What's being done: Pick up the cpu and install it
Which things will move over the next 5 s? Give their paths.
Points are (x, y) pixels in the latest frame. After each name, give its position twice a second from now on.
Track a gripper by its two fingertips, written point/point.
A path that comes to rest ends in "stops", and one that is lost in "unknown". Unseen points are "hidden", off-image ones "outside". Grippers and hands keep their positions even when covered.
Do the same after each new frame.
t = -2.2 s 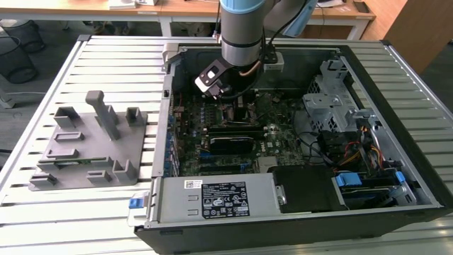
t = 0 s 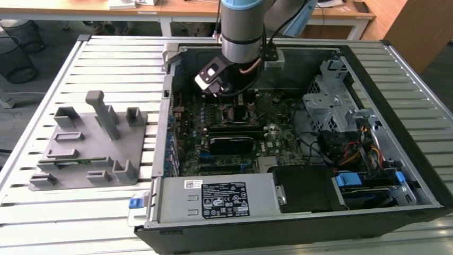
gripper: (237, 123)/(237, 108) (237, 120)/(237, 110) (237, 116)/(237, 112) (237, 113)/(237, 113) (237, 113)/(237, 113) (237, 112)/(237, 112) (238, 112)/(238, 112) (238, 111)/(238, 111) (238, 111)/(238, 110) (238, 109)/(238, 109) (238, 106)/(238, 106)

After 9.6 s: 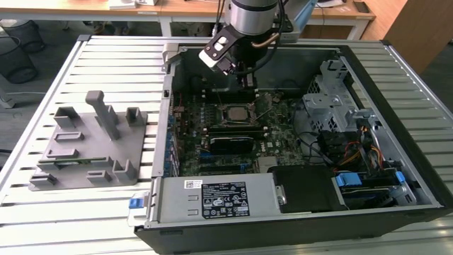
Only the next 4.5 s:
gripper: (241, 98)/(241, 98) (242, 98)/(242, 97) (242, 96)/(242, 96) (246, 96)/(246, 96) (250, 97)/(250, 97) (251, 97)/(251, 97) (253, 97)/(253, 97) (254, 99)/(254, 99) stops

